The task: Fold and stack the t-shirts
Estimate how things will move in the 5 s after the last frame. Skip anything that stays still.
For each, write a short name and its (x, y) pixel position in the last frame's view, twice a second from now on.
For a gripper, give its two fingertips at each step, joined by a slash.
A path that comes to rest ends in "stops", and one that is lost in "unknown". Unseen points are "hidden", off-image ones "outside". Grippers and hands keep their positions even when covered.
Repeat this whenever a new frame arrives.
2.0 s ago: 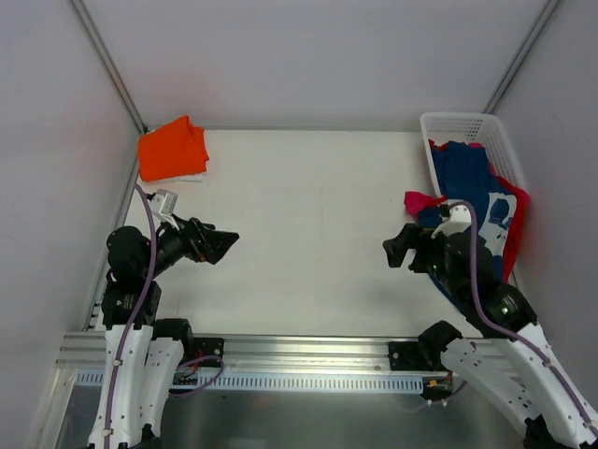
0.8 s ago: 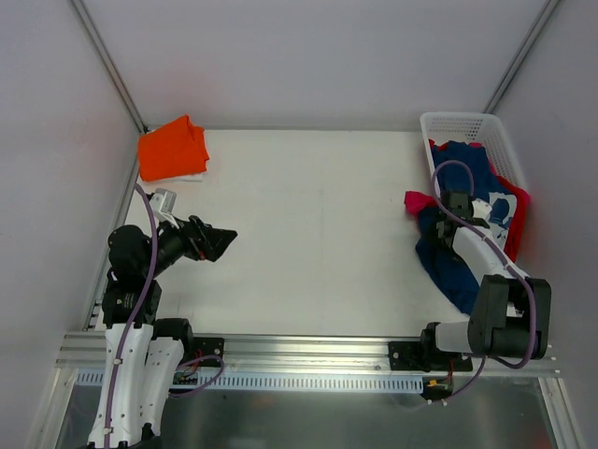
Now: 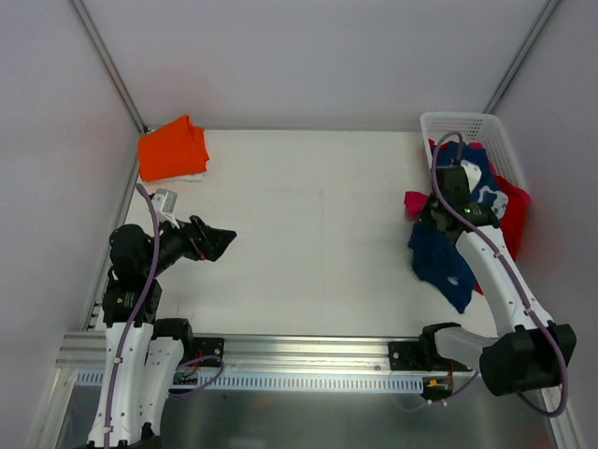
navy blue t-shirt with cartoon print: (458, 224) (359, 205) (327, 215) (305, 222) (292, 215) (288, 212) (288, 212) (288, 212) (288, 212) (288, 212) (295, 201)
robot's left gripper: (212, 226)/(235, 231) (211, 226)/(234, 231) (217, 227)/(239, 234) (221, 225)/(241, 236) (220, 224)/(240, 235) (226, 227)/(245, 232) (231, 231)/(249, 238) (227, 230)/(248, 237) stops
robot's right gripper: (430, 217)/(430, 217) (317, 163)/(317, 163) (317, 210)/(317, 210) (244, 153)/(251, 152) (279, 190)/(307, 187) (338, 197)/(372, 198) (359, 208)/(388, 215) (340, 202)/(367, 208) (349, 204)/(356, 206) (353, 201)/(353, 201) (370, 135)/(370, 135)

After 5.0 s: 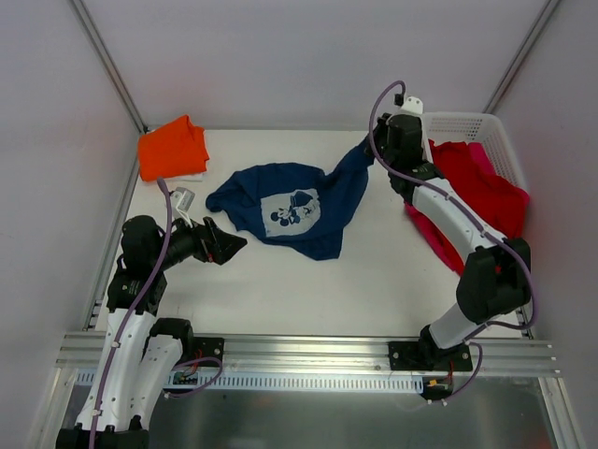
navy blue t-shirt with cartoon print: (295, 201) (306, 192) (306, 192) (306, 192) (306, 192) (306, 192) (306, 192) (306, 192) (304, 226) (301, 260) (299, 294)
robot's left gripper: (226, 232)/(246, 239) (227, 233)/(248, 240) (230, 235)/(251, 241) (292, 229)/(316, 227) (329, 232)/(355, 224) (329, 249)/(357, 237) (327, 251)/(351, 238) (340, 239)/(340, 239) (315, 210)/(315, 210) (273, 214)/(273, 214) (263, 222)/(263, 222)
robot's right gripper: (370, 135)/(370, 135) (391, 126)/(407, 132) (413, 154)/(443, 170) (392, 209)/(422, 224) (405, 229)/(434, 246) (409, 235)/(438, 252) (415, 241)/(443, 259) (415, 244)/(443, 262) (411, 246)/(439, 263) (365, 262)/(394, 272) (298, 284)/(331, 280)

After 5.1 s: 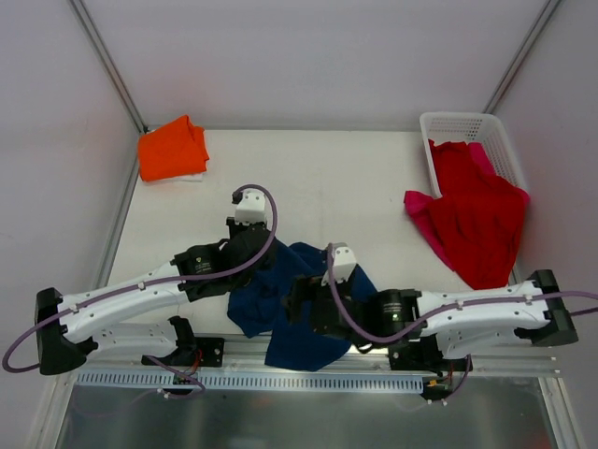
navy blue t-shirt with cartoon print: (298, 301) (299, 299) (299, 297) (298, 297) (289, 297) (284, 296) (285, 293) (262, 293) (250, 295) (337, 313) (397, 288)
robot's left gripper: (259, 227)/(259, 227) (247, 232)/(247, 232) (248, 233)/(248, 233) (245, 234)/(245, 234) (243, 235)/(243, 235) (232, 238)/(232, 238) (237, 236)/(237, 236) (211, 234)/(211, 234) (98, 318)/(98, 318) (167, 262)/(167, 262) (278, 206)/(284, 212)
robot's right gripper: (283, 297)/(317, 291) (263, 341)/(297, 335) (243, 359)/(277, 354) (258, 353)/(277, 353) (236, 355)/(251, 354) (245, 354)/(245, 354) (315, 326)/(315, 326) (356, 230)/(356, 230) (430, 203)/(430, 203) (426, 200)/(426, 200) (469, 188)/(469, 188)

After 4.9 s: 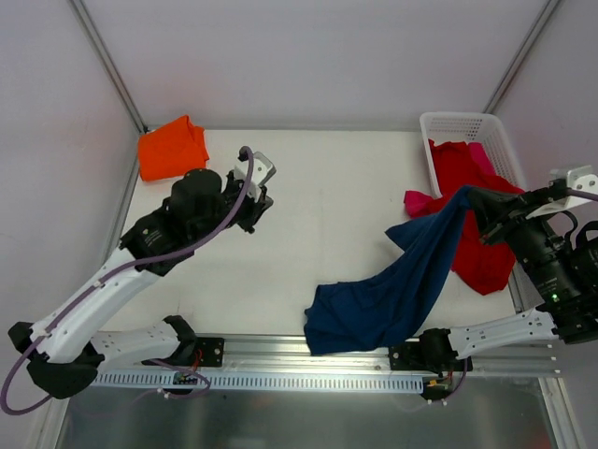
navy blue t-shirt with cartoon print: (397, 288) (397, 288) (390, 266) (398, 262) (407, 257) (421, 253) (450, 246) (453, 243) (451, 245) (448, 248) (448, 250)
robot's left gripper: (275, 202)/(275, 203) (305, 270)/(325, 277) (349, 287)/(359, 304) (337, 312)/(344, 329) (306, 320)/(325, 332) (316, 319)/(335, 333) (344, 315)/(361, 329) (399, 271)/(417, 278) (395, 272)/(415, 278) (396, 280)/(416, 285) (398, 280)/(418, 284)
robot's right gripper: (466, 189)/(466, 189) (468, 192)/(468, 192) (430, 162)/(430, 162) (413, 271)/(413, 271) (408, 179)/(408, 179) (527, 138)/(527, 138) (533, 139)/(533, 139) (533, 137)/(533, 137) (524, 144)/(524, 144) (511, 152)/(511, 152) (506, 156)/(506, 156)

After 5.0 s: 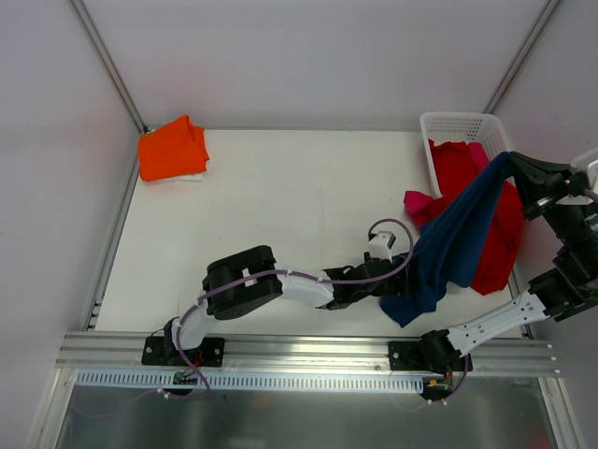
navy blue t-shirt with cartoon print: (448, 250) (448, 250) (446, 251) (445, 252) (442, 253) (436, 251) (431, 251) (417, 253) (326, 259) (283, 270) (277, 293)
robot's left gripper: (398, 280)/(418, 284) (403, 276)/(423, 278) (404, 280)/(424, 282) (407, 280)/(419, 281) (407, 278)/(415, 278) (387, 277)/(399, 275) (392, 267)/(392, 267) (372, 238)/(372, 238) (235, 193)/(235, 193) (194, 231)/(194, 231) (194, 256)/(194, 256)
robot's right gripper: (506, 156)/(506, 156) (506, 157)/(506, 157) (503, 159)/(503, 159) (501, 162)/(501, 162) (499, 164)/(499, 164) (497, 166)/(497, 166) (493, 169)/(493, 169) (486, 176)/(486, 176) (429, 219)/(429, 219) (398, 243)/(398, 243) (380, 240)/(380, 240)

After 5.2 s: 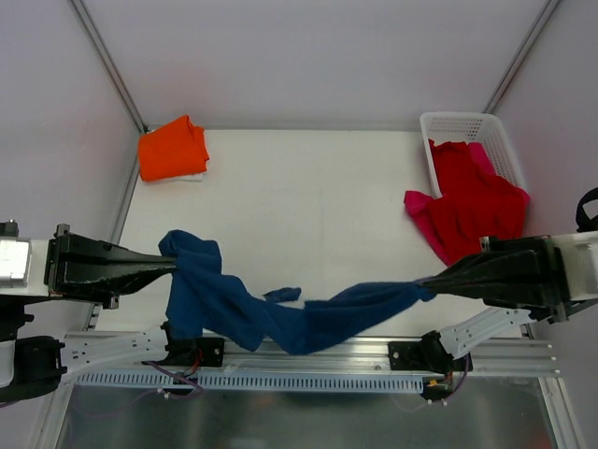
navy blue t-shirt with cartoon print: (274, 306) (324, 294) (298, 270) (294, 270) (293, 273) (301, 282) (317, 323) (317, 301) (312, 261) (309, 235) (306, 209)
robot's left gripper: (184, 263)/(184, 263) (220, 255)/(220, 255) (255, 237)/(255, 237) (275, 219)/(275, 219) (248, 192)/(248, 192) (239, 210)/(239, 210) (218, 263)/(218, 263) (225, 217)/(225, 217) (230, 178)/(230, 178) (252, 144)/(252, 144) (225, 121)/(251, 129)
robot's right gripper: (411, 288)/(411, 288) (380, 123)/(380, 123) (356, 148)/(356, 148) (349, 176)/(349, 176) (353, 195)/(353, 195) (412, 198)/(412, 198) (428, 293)/(428, 293) (461, 214)/(461, 214) (431, 207)/(431, 207) (424, 173)/(424, 173) (421, 156)/(449, 155)

